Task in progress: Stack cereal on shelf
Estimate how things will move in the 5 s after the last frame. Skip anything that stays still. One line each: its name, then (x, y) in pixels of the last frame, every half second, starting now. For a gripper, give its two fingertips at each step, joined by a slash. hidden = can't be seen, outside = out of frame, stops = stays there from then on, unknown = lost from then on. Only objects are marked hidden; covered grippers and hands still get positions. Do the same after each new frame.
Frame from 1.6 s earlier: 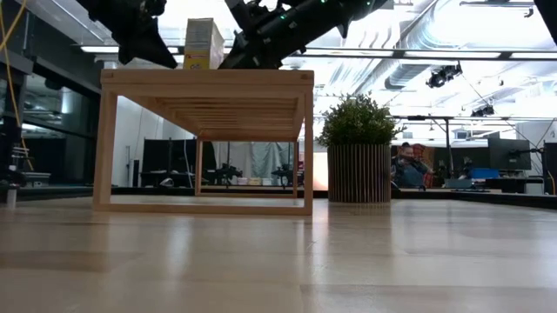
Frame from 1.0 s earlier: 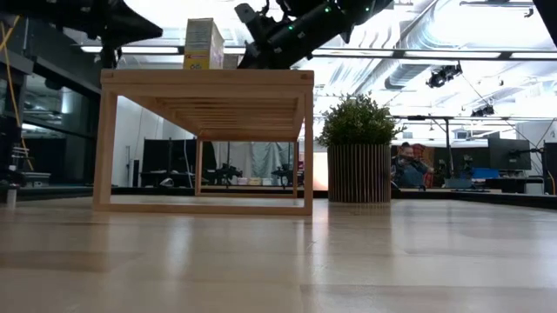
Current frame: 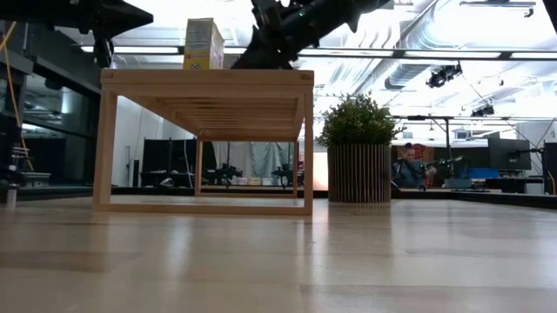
yellow Pops cereal box: (204, 49) (198, 48) (192, 48) stops
robot's left gripper: (155, 20)/(155, 20) (155, 20)/(155, 20) (155, 21)/(155, 21) (155, 21)/(155, 21) (169, 59)/(169, 59) (176, 73)/(176, 72) (177, 74)/(177, 74) (184, 78)/(184, 78) (172, 74)/(172, 74) (146, 13)/(144, 7) outside
robot's right gripper: (232, 74)/(232, 74) (224, 67)/(224, 67) (218, 80)/(218, 80) (212, 84)/(212, 84) (212, 86)/(212, 86) (208, 81)/(208, 81) (202, 71)/(202, 71) (201, 70)/(201, 70) (212, 73)/(212, 73) (306, 78)/(306, 78) (353, 59)/(353, 59)

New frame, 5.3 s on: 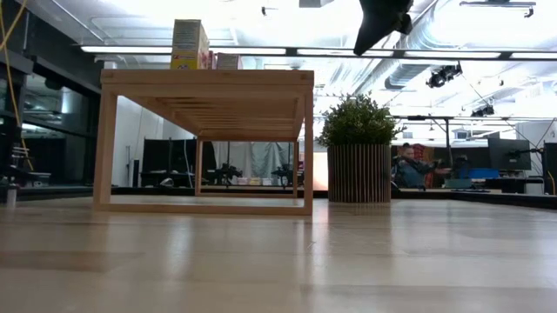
yellow Pops cereal box: hidden hidden hidden hidden hidden hidden hidden hidden hidden (259, 30) (247, 35)
robot's left gripper: outside outside outside outside outside outside outside outside (253, 27)/(254, 21) (252, 29)/(254, 23) (224, 25)/(225, 19)
robot's right gripper: (356, 55)/(356, 55) (358, 55)/(358, 55) (357, 55)/(357, 55) (354, 53)/(354, 53) (354, 54)/(354, 54) (354, 54)/(354, 54) (353, 53)/(353, 53) (348, 51)/(348, 51) (344, 49)/(344, 49) stops

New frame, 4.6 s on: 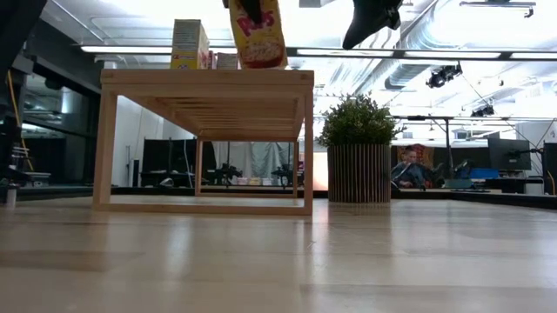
yellow Pops cereal box: (259, 30) (245, 36) (231, 42) stops
robot's left gripper: (251, 27)/(253, 21) (225, 29)/(227, 23) (225, 34)/(226, 26) (228, 36)/(230, 25) outside outside outside outside outside outside outside
robot's right gripper: (345, 49)/(345, 49) (344, 49)/(344, 49) (342, 48)/(342, 48) (341, 47)/(341, 47) (335, 42)/(335, 42) (317, 45)/(317, 45) (257, 33)/(257, 33) (252, 72)/(252, 72) (253, 72)/(253, 72) (252, 69)/(252, 69) (275, 85)/(275, 85)

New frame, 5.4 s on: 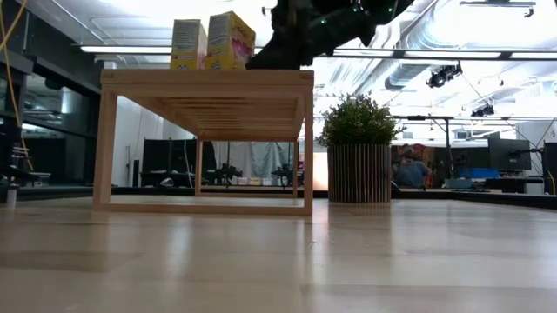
yellow Pops cereal box: (231, 46) (225, 46) (226, 47) (225, 47) (221, 49) stops
robot's left gripper: outside outside outside outside outside outside outside outside outside (142, 37)/(142, 37) (147, 77)/(147, 77)
robot's right gripper: (248, 68)/(248, 68) (244, 79)/(244, 79) (262, 81)/(262, 81) (236, 61)/(236, 61) (227, 55)/(227, 55) (239, 55)/(239, 55) (292, 43)/(292, 43) (305, 33)/(305, 33) (308, 30)/(308, 30) (350, 31)/(350, 31) outside

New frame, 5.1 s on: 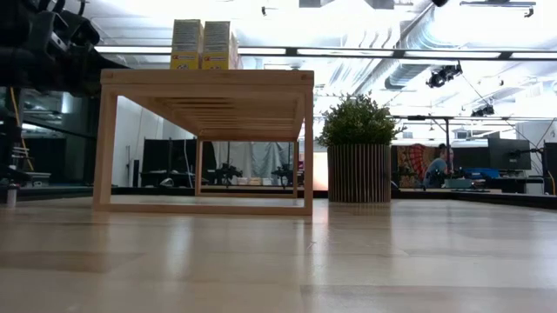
robot's right gripper: outside (424, 33)/(424, 33) (428, 70)/(428, 70) (428, 86)/(428, 86) stops

